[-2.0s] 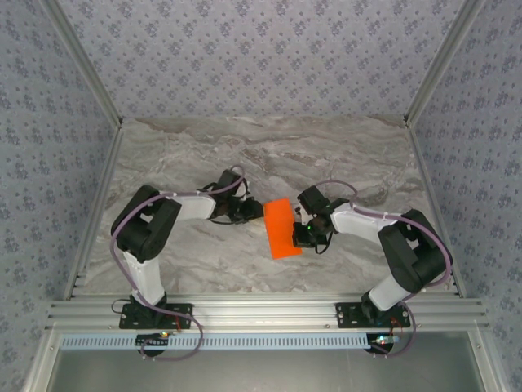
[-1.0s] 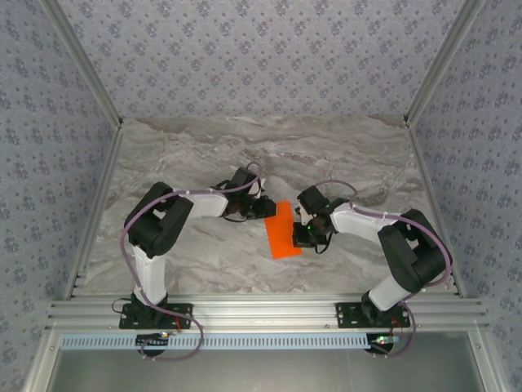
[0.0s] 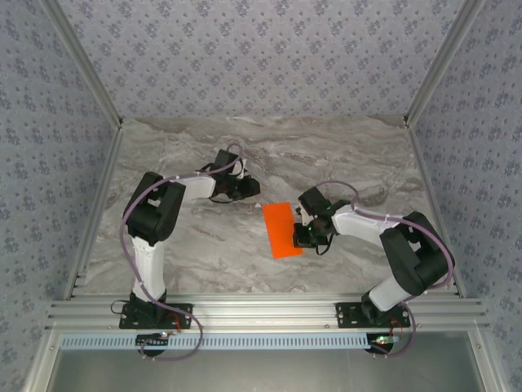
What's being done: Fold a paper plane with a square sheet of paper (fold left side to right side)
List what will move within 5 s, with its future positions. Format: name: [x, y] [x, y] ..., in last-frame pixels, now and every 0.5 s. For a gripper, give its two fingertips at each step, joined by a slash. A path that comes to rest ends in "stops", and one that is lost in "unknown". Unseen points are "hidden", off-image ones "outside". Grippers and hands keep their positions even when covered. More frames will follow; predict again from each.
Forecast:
robot's left gripper: [256, 192]/[259, 191] [235, 198]/[244, 195] [222, 211]/[235, 208] [220, 211]/[233, 208] [219, 211]/[232, 208] [254, 222]/[263, 220] [273, 215]/[281, 213] [269, 218]/[276, 217] stops
robot's right gripper: [297, 246]/[297, 246] [290, 234]/[309, 234] [284, 240]/[311, 239] [276, 247]/[304, 243] [266, 249]/[293, 246] [293, 224]/[316, 231] [298, 228]/[318, 235] [296, 231]/[314, 238] [289, 236]/[301, 242] [282, 237]/[295, 242] [284, 237]/[297, 242]

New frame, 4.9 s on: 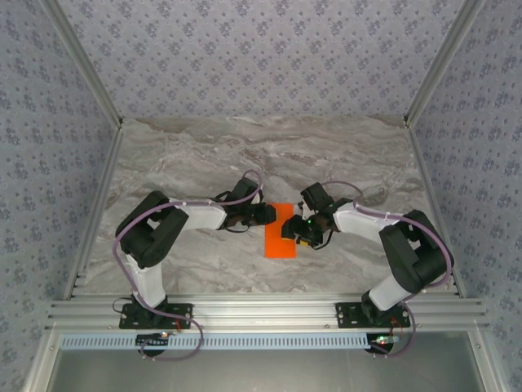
robot's left gripper: [269, 218]/[274, 217] [269, 218]/[274, 217] [269, 218]/[274, 217] [268, 218]/[274, 217] [269, 218]/[274, 217] [267, 218]/[275, 217] [257, 215]/[269, 217] [275, 245]/[288, 257] [285, 246]/[299, 261] [281, 244]/[293, 258] [283, 246]/[290, 253]
robot's right gripper: [283, 238]/[297, 242] [282, 238]/[296, 242] [281, 237]/[295, 242] [273, 234]/[286, 239] [273, 227]/[285, 233] [276, 220]/[286, 226] [282, 220]/[289, 225] stops

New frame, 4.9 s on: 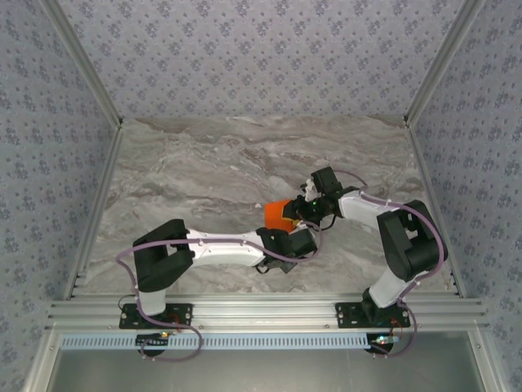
robot's left gripper: [283, 246]/[290, 254] [287, 249]/[290, 252] [287, 251]/[287, 251] [284, 249]/[284, 249] [283, 245]/[283, 245] [279, 242]/[279, 242] [276, 242]/[276, 242] [271, 240]/[271, 240] stops
robot's right gripper: [281, 218]/[288, 222] [281, 218]/[288, 222] [281, 216]/[287, 221] [287, 199]/[297, 206] [310, 193]/[317, 197] [309, 228]/[309, 228] [294, 245]/[294, 245] [293, 249]/[293, 249] stops

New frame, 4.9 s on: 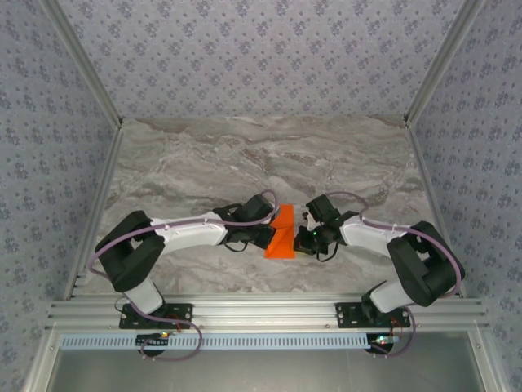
robot's right gripper: [294, 251]/[294, 251] [294, 251]/[294, 251] [294, 251]/[294, 251] [294, 251]/[294, 251] [294, 251]/[294, 251] [294, 251]/[294, 251] [294, 251]/[294, 251] [293, 249]/[293, 249] [283, 234]/[283, 234] [278, 231]/[278, 231] [278, 232]/[278, 232]

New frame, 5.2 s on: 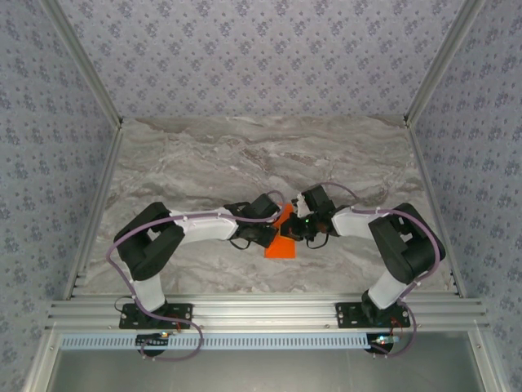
robot's left gripper: [268, 236]/[268, 236] [268, 236]/[268, 236] [268, 234]/[270, 235] [271, 238]/[275, 239] [277, 247]/[280, 248] [272, 253]/[275, 253] [270, 254]/[273, 254] [269, 255]/[270, 255] [264, 258]/[264, 258] [274, 245]/[274, 245] [271, 253]/[271, 253]

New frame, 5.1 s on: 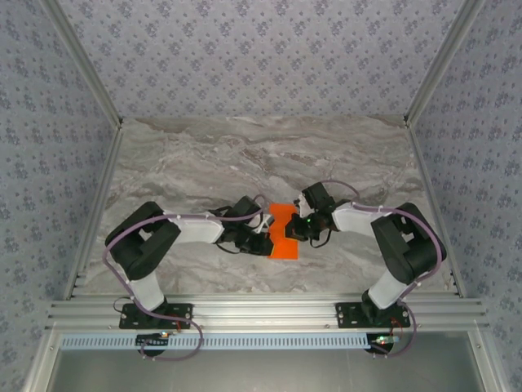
robot's left gripper: [271, 253]/[271, 253] [271, 254]/[272, 254] [271, 254]/[271, 254] [271, 254]/[271, 254] [271, 254]/[271, 254] [271, 254]/[271, 254] [271, 253]/[271, 253] [270, 253]/[271, 253] [279, 246]/[279, 246] [278, 249]/[279, 249] [276, 251]/[276, 251]
robot's right gripper: [285, 237]/[285, 237] [281, 239]/[281, 239] [279, 244]/[279, 244] [284, 240]/[284, 240] [295, 234]/[295, 234] [305, 224]/[305, 224] [288, 232]/[288, 232] [285, 236]/[285, 236] stops

